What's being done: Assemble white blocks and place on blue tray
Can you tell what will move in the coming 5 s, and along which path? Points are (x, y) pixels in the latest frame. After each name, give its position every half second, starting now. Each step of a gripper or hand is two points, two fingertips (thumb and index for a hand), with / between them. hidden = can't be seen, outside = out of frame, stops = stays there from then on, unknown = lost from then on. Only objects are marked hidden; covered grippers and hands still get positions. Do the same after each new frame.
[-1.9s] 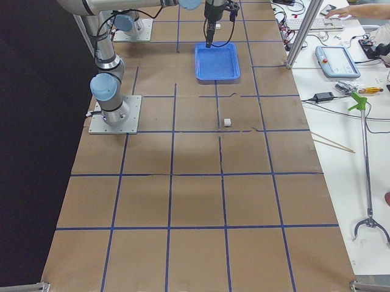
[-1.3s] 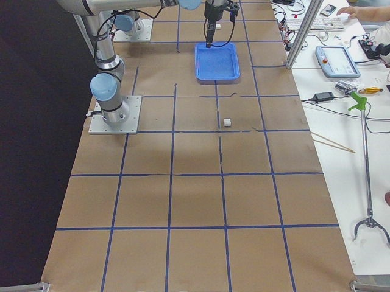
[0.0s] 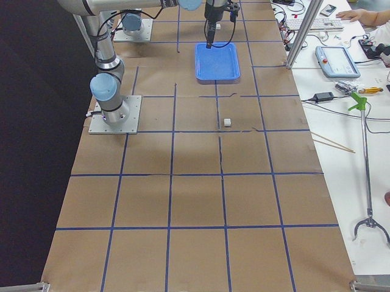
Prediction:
small white block: (218, 26) hidden hidden hidden hidden hidden (215, 53) (215, 56) (215, 58) stops
robot's left gripper: (219, 10)/(220, 17) (219, 19)/(219, 27) (217, 22)/(216, 29) (219, 23)/(218, 26) (223, 28)/(221, 31) (221, 44)/(216, 46) (217, 54)/(212, 55) (218, 58)/(212, 59) (217, 59)/(212, 60) (220, 56)/(210, 58) (223, 37)/(209, 38)
robot's right gripper: (210, 35)/(209, 48) (206, 36)/(214, 48) (211, 47)/(229, 53) (222, 69)/(242, 68) (229, 95)/(247, 94) (228, 114)/(245, 113) (225, 119)/(241, 118) (221, 120)/(237, 118) (223, 120)/(237, 118) (224, 120)/(235, 119) (227, 120)/(233, 120)

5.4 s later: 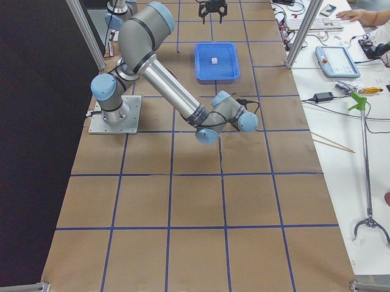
robot's left gripper: (219, 20)/(204, 21) (216, 8)/(200, 10) outside outside outside outside outside outside stops
robot's right gripper: (229, 116)/(236, 116) (227, 97)/(233, 96) (222, 72)/(228, 71) (219, 58)/(225, 58) (219, 58)/(225, 58) (217, 61)/(223, 61) (215, 61)/(220, 61) (214, 61)/(219, 61) stops

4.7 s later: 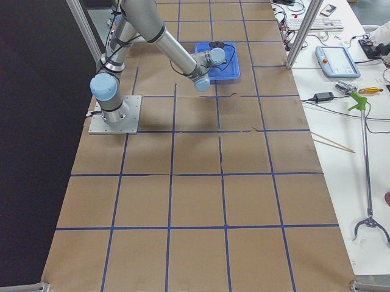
human hand: outside outside outside outside outside outside (377, 45)/(381, 47) (372, 40)/(375, 43) (367, 35)/(370, 39) outside outside
robot's right gripper: (211, 61)/(216, 61) (211, 61)/(216, 61) (211, 61)/(216, 61) (211, 61)/(216, 61) (211, 61)/(216, 61) (211, 61)/(216, 61) (210, 61)/(217, 61) (209, 60)/(219, 61) (211, 56)/(225, 59) (213, 55)/(226, 61) (217, 55)/(226, 66)

